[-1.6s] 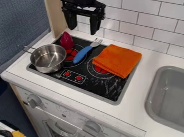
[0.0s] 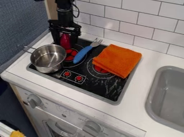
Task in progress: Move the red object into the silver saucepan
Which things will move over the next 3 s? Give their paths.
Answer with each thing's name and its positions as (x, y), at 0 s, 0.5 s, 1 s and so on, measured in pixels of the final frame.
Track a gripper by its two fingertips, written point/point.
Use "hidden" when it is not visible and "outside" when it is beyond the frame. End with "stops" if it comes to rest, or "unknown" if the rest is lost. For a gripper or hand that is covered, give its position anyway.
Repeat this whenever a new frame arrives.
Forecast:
red cone-shaped toy: (66, 41) (65, 32) (64, 22) (53, 46) (53, 52) (47, 56) (44, 65)
silver saucepan: (48, 58) (48, 58) (48, 58) (48, 58) (48, 58) (48, 59) (47, 63)
black robot gripper: (58, 45)/(73, 47) (57, 35)/(72, 37) (56, 25)/(70, 27) (46, 48)/(62, 50) (45, 54)/(61, 58) (40, 57)/(56, 60) (35, 67)/(54, 70)

